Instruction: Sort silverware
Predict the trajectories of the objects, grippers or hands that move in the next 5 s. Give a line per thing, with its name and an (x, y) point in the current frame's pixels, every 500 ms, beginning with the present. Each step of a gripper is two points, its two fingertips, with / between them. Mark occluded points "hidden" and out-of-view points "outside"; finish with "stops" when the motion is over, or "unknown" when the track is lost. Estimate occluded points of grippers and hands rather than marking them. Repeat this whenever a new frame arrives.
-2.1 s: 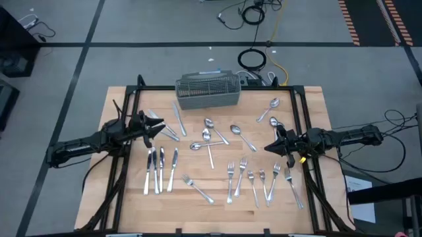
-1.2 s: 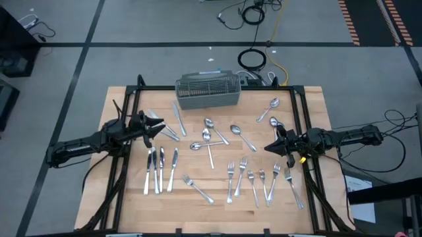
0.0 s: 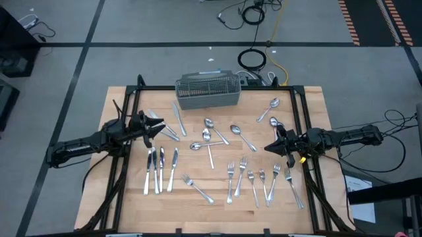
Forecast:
robot's right gripper: (264, 149)/(264, 149) (264, 149)/(264, 149) (265, 143)/(265, 143) (272, 136)/(272, 136) (270, 122)/(271, 115) (255, 132)/(258, 124) (246, 129)/(249, 122) (242, 133)/(246, 125) (239, 137)/(243, 129) (241, 133)/(241, 131) (237, 129)/(237, 129)

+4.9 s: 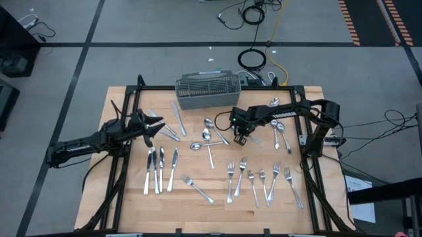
silver spoon: (245, 135) (231, 117) (226, 88) (230, 71) (228, 68) (228, 68) (226, 72) (224, 75) (220, 84) (214, 92) (214, 92)
robot's right gripper: (240, 131)/(240, 131) (223, 118)/(223, 118) (221, 84)/(222, 84) (229, 64)/(229, 64) (223, 68)/(223, 68) (225, 65)/(225, 65) (222, 72)/(222, 72) (222, 74)/(222, 74) (221, 76)/(224, 74) (227, 71)/(230, 67) (258, 95)/(263, 90)

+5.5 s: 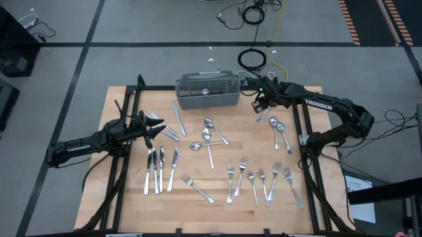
silver spoon: (268, 109) (268, 109) (268, 109) (268, 109) (268, 109) (266, 107) (258, 97) (239, 87) (221, 78) (210, 74) (212, 82)
robot's right gripper: (262, 101)/(268, 99) (263, 103)/(269, 103) (264, 109)/(270, 110) (261, 111)/(267, 113) (265, 114)/(266, 114) (263, 113)/(263, 113) (256, 97)/(256, 97) (242, 76)/(242, 76) (217, 70)/(217, 70) (211, 77)/(211, 77) (213, 81)/(214, 81)

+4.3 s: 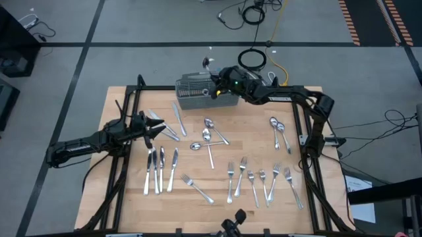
silver spoon: (210, 72) (210, 77) (214, 90) stops
robot's right gripper: (211, 76)/(211, 76) (213, 81)/(213, 81) (213, 83)/(215, 81) (223, 89)/(225, 87) (277, 111)/(279, 109) (275, 129)/(277, 128) (271, 132)/(278, 129) (269, 126)/(276, 123) (270, 129)/(277, 127) stops

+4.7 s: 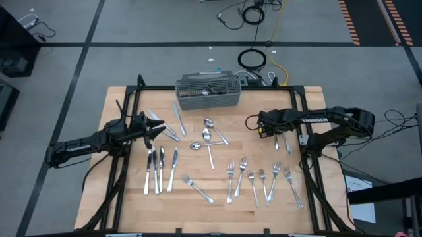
silver spoon: (275, 132) (270, 124) (264, 116) (254, 106) (236, 90) (222, 78) (219, 80) (217, 82) (215, 84) (214, 87) (214, 88)
robot's right gripper: (270, 131)/(277, 129) (272, 130)/(274, 130) (268, 125)/(268, 125) (250, 96)/(250, 96) (234, 81)/(234, 81) (216, 74)/(216, 74) (214, 80)/(214, 80) (214, 82)/(216, 81) (215, 84)/(216, 83) (213, 87)/(217, 84) (220, 88)/(224, 84)

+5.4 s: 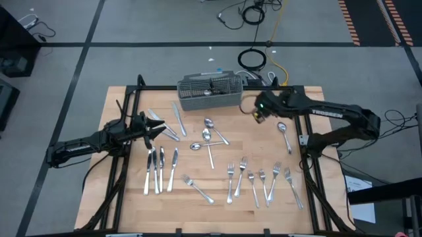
silver spoon: (285, 137) (285, 137) (285, 137) (285, 137) (284, 137) (283, 137) (282, 137) hidden (229, 87) (217, 79) (215, 84)
robot's right gripper: (265, 107)/(269, 104) (274, 126)/(279, 125) (278, 131)/(283, 130) (280, 133)/(285, 132) (283, 135)/(288, 134) (285, 136)/(285, 136) (275, 130)/(275, 130) (253, 108)/(253, 108) (225, 81)/(225, 81) (211, 75)/(211, 75) (211, 82)/(211, 82)

